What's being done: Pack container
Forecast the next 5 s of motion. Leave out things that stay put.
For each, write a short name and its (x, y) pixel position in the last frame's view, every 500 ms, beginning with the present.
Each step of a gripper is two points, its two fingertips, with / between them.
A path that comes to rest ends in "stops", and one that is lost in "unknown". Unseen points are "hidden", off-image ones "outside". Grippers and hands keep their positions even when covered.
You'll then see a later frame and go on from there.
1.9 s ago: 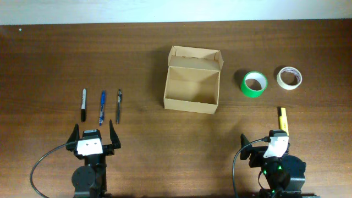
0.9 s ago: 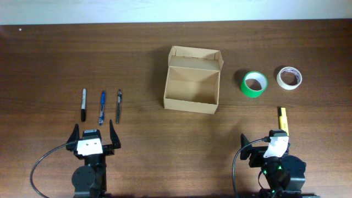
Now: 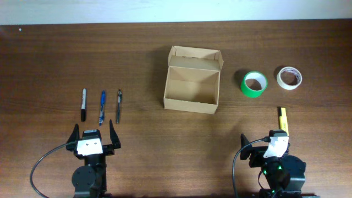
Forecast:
green tape roll: (254, 84) (254, 84) (254, 84) (254, 84) (254, 84) (254, 84) (254, 84) (253, 81) (248, 66) (243, 51) (196, 69)
robot's left gripper: (79, 125)/(110, 121) (79, 125)/(110, 121) (79, 125)/(110, 121) (79, 125)/(110, 121) (81, 121)/(113, 119) (69, 66)/(98, 63) (78, 69)/(105, 66) stops
robot's right gripper: (243, 136)/(269, 134) (243, 136)/(269, 134) (243, 136)/(269, 134) (243, 135)/(269, 133) (246, 123)/(272, 122) (256, 74)/(286, 76) (263, 72)/(285, 81) (259, 82)/(276, 90) (261, 88)/(263, 89) (262, 65)/(262, 65) (197, 62)/(197, 62)

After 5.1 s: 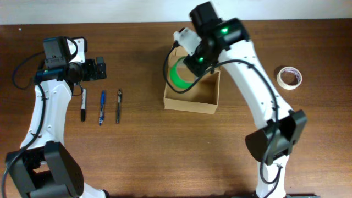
green tape roll: (184, 74) (181, 85) (180, 86) stops
white tape roll: (289, 78) (289, 78) (289, 78) (289, 78) hidden hidden (289, 78) (288, 79) (286, 82) (228, 45) (189, 73)
robot's right gripper: (192, 65)/(192, 65) (188, 77)/(188, 77) (185, 85)/(188, 81) (185, 82)/(192, 75) (278, 33)/(299, 32) (297, 74)/(311, 83) (291, 79)/(304, 86) (292, 86)/(297, 89) (294, 87)/(295, 88) (240, 40)/(240, 40) (195, 63)/(195, 63)

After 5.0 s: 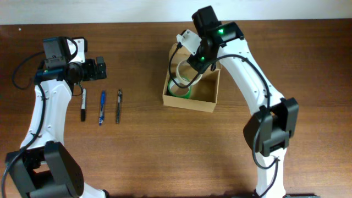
white tape roll: (189, 73) (185, 78) (183, 80) stops
yellow highlighter: hidden (284, 123) (284, 123) (284, 123) (284, 123) (284, 123) (284, 123) (284, 123) (280, 120) (253, 71) (193, 64)
robot's right gripper: (195, 63)/(195, 63) (192, 70)/(192, 70) (189, 76)/(192, 73) (214, 36)/(229, 25) (277, 93)/(299, 93) (275, 113)/(293, 115) (274, 122)/(291, 123) (275, 126)/(289, 126) (279, 125)/(280, 125) (257, 65)/(259, 65) (192, 65)/(193, 63)

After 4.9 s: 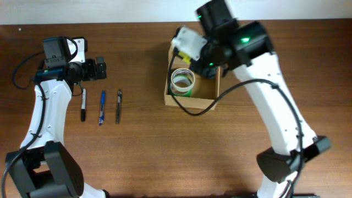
yellow highlighter: (194, 61) (190, 75) (188, 88) hidden hidden hidden hidden hidden hidden hidden hidden
robot's left gripper: (79, 69)/(105, 66) (79, 69)/(105, 66) (79, 69)/(105, 66) (79, 69)/(105, 66) (79, 69)/(105, 66) (84, 82)/(110, 79) (72, 102)/(100, 102) (65, 115)/(90, 112) (73, 112)/(90, 110) (84, 106)/(88, 105) (86, 106)/(87, 106)
robot's right gripper: (195, 62)/(195, 61) (196, 78)/(196, 76) (194, 94)/(194, 93) (191, 99)/(193, 91) (194, 69)/(205, 49) (306, 38)/(344, 41) (303, 52)/(332, 61) (301, 54)/(329, 62) stops

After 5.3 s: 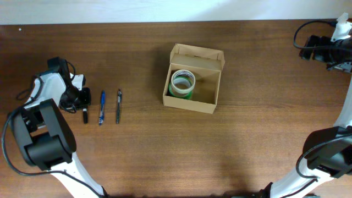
grey marker with black cap: (85, 107) hidden hidden hidden hidden hidden hidden (197, 101) stops
blue pen: (102, 108) (102, 108) (102, 108) (102, 108) (102, 108) (102, 108) (102, 108) (102, 108) (102, 108) (102, 108) (104, 92)
robot's left gripper: (86, 108)/(87, 107) (87, 46)/(87, 46) (181, 62)/(181, 63) (189, 87)/(189, 87) (192, 90)/(192, 90) (193, 96)/(193, 99) (191, 74)/(193, 86) (104, 74)/(119, 78) (100, 103)/(113, 103) (100, 111)/(112, 110) (105, 112)/(105, 112)

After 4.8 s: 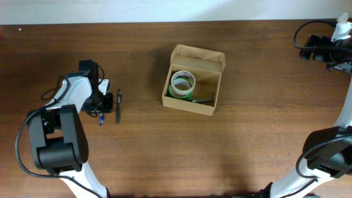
blue pen: (102, 108) (108, 69) hidden hidden (194, 97) (195, 99) (196, 101) hidden hidden hidden hidden
robot's left gripper: (101, 112)/(111, 112) (105, 107)/(105, 107) (133, 39)/(134, 39) (187, 84)/(187, 84) (188, 97)/(188, 97) (190, 100)/(190, 100) (190, 99)/(189, 104) (174, 54)/(177, 67) (100, 90)/(114, 94) (111, 108)/(123, 109) (116, 109)/(121, 109)

